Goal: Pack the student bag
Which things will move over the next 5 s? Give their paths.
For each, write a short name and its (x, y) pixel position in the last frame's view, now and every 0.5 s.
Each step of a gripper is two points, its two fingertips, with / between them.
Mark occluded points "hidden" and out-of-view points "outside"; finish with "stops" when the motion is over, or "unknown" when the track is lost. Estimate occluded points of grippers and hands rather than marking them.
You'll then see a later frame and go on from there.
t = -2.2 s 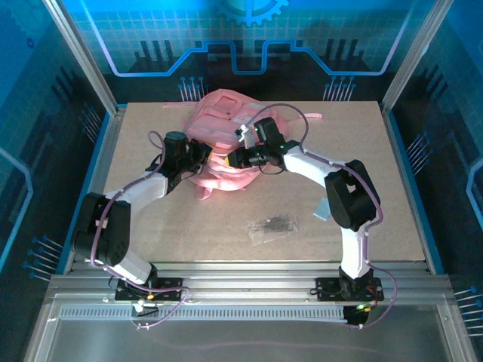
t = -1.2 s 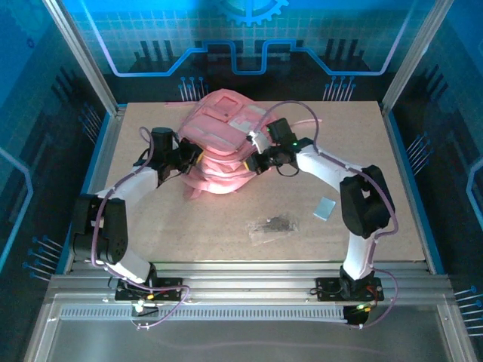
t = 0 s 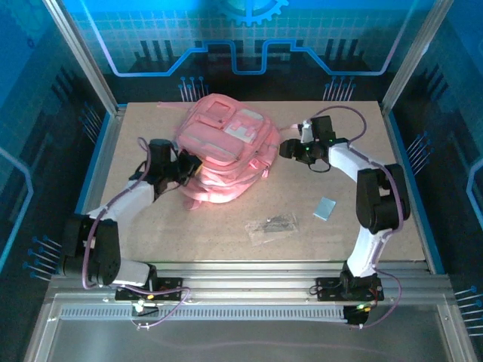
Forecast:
pink backpack: (226, 148) (230, 149) (233, 150) stops
robot's left gripper: (202, 163)/(202, 163) (226, 179)/(226, 179) (228, 181)/(228, 180) (232, 182)/(233, 181) (227, 175)/(233, 170) (222, 172)/(232, 169) (231, 184)/(243, 181) (239, 185)/(253, 183) (239, 181)/(253, 179) (238, 176)/(244, 175) (222, 162)/(222, 162)
robot's right gripper: (280, 152)/(292, 156) (251, 148)/(265, 152) (243, 147)/(256, 151) (238, 172)/(253, 174) (251, 169)/(267, 170) (254, 158)/(262, 160) (256, 159)/(268, 162) (251, 159)/(252, 159) stops

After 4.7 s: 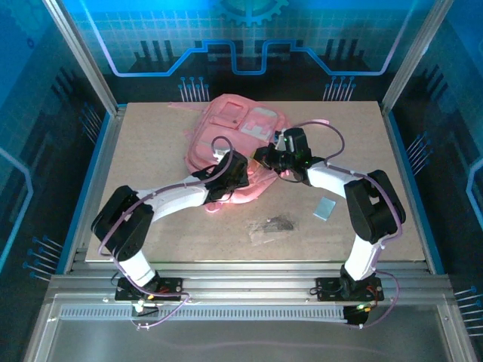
pink backpack: (235, 149) (236, 150) (233, 151) (230, 152) (228, 152) (224, 153) (228, 154) (231, 155) (232, 155) (235, 154) (225, 165)
robot's left gripper: (239, 174)/(239, 174) (217, 157)/(220, 157) (226, 173)/(243, 167) (224, 173)/(235, 169) (223, 168)/(223, 168) (199, 169)/(199, 169) (230, 178)/(230, 178) (236, 182)/(236, 182) (229, 185)/(229, 185) (217, 178)/(217, 178) (253, 180)/(253, 180)
robot's right gripper: (252, 157)/(253, 157) (255, 158)/(255, 158) (243, 151)/(243, 151) (239, 154)/(239, 154) (240, 153)/(241, 154) (252, 148)/(252, 148) (244, 155)/(251, 160) (242, 161)/(251, 167) (246, 166)/(246, 166) (249, 156)/(250, 156) (249, 129)/(258, 133)

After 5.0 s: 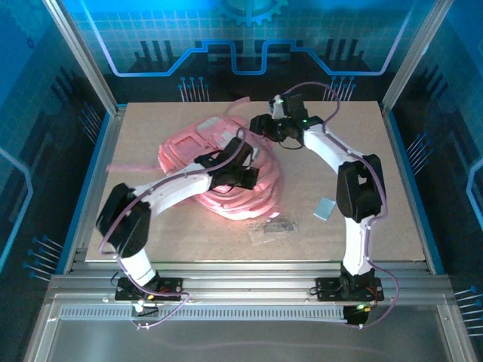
pink backpack: (225, 165) (231, 164) (237, 163) (234, 162) (231, 161) (230, 159) (229, 156) stops
robot's left gripper: (254, 179)/(254, 179) (266, 181)/(266, 181) (265, 183)/(265, 183) (261, 183)/(261, 183) (243, 187)/(243, 187) (220, 192)/(220, 192) (187, 177)/(204, 177) (208, 183)/(232, 179) (226, 222)/(243, 223) (233, 232)/(245, 233) (233, 232)/(245, 233)
robot's right gripper: (250, 128)/(258, 132) (265, 140)/(275, 146) (274, 154)/(286, 161) (272, 163)/(272, 164) (267, 161)/(267, 161) (269, 152)/(270, 153) (267, 146)/(271, 148) (281, 158)/(300, 164) (297, 216)/(312, 221) (290, 224)/(300, 228) (291, 225)/(299, 227)

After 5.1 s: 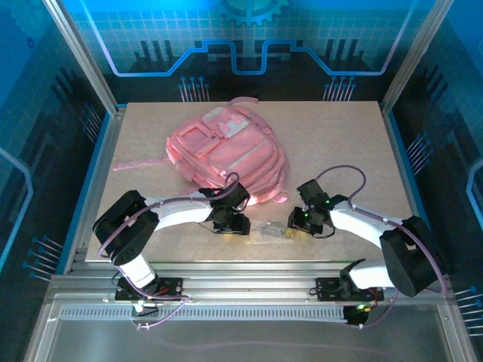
clear plastic packet: (271, 232) (272, 230) (272, 210) (269, 186) (261, 167) (248, 159) (250, 161) (251, 161) (254, 157) (257, 150) (272, 148)
robot's left gripper: (233, 232)/(245, 233) (233, 232)/(245, 233) (231, 216)/(249, 220) (225, 187)/(243, 189) (216, 180)/(237, 183) (233, 144)/(253, 150) (245, 154)/(252, 155) (248, 156)/(248, 156) (249, 147)/(249, 147) (253, 144)/(253, 144) (247, 148)/(257, 141)
robot's right gripper: (290, 225)/(298, 227) (295, 227)/(295, 227) (288, 207)/(289, 207) (288, 176)/(288, 176) (282, 158)/(282, 158) (266, 145)/(266, 145) (266, 149)/(266, 149) (265, 142)/(268, 141) (272, 147)/(288, 151) (262, 148)/(271, 150) (269, 149)/(270, 149)

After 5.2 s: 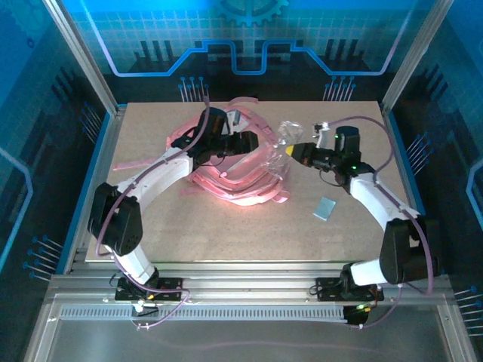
clear plastic packet: (281, 149) (300, 161) (303, 168) (281, 168) (262, 161) (251, 157) hidden hidden hidden hidden hidden
robot's left gripper: (244, 145)/(257, 142) (247, 166)/(260, 173) (251, 164)/(251, 164) (244, 147)/(244, 147) (249, 148)/(249, 148) (252, 149)/(252, 149) (249, 143)/(249, 143) (250, 142)/(250, 142) (251, 146)/(251, 146) stops
robot's right gripper: (288, 150)/(288, 150) (315, 167)/(316, 167) (316, 169)/(316, 169) (288, 165)/(289, 166) (260, 161)/(260, 161) (249, 148)/(249, 149) (244, 146)/(249, 157) (269, 146)/(279, 158) (314, 179)/(336, 192) (311, 210)/(334, 221) (322, 215)/(335, 221)

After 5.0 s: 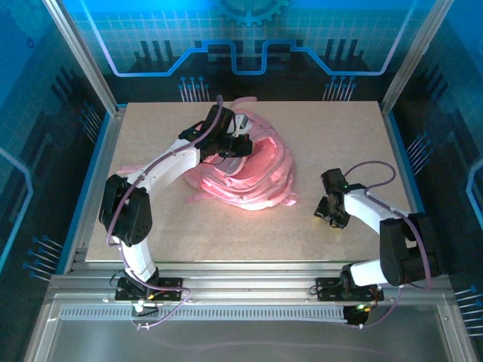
small light blue notepad: (327, 209) (330, 208) (330, 208) (330, 208) (328, 204) (285, 161) (255, 149) hidden hidden hidden hidden
robot's left gripper: (250, 149)/(250, 149) (250, 149)/(250, 149) (249, 148)/(249, 148) (249, 148)/(249, 148) (248, 147)/(248, 147) (248, 147)/(248, 147) (246, 146)/(246, 146) (247, 145)/(247, 145) (246, 147)/(250, 146) (216, 162)/(231, 157) (193, 177)/(204, 166)
robot's right gripper: (322, 214)/(335, 221) (324, 196)/(341, 203) (319, 203)/(339, 209) (320, 206)/(336, 211) (321, 202)/(332, 206) (280, 160)/(288, 165) (251, 145)/(259, 153) (251, 150)/(264, 160) (262, 155)/(273, 160) (244, 187)/(257, 187) (227, 190)/(238, 189)

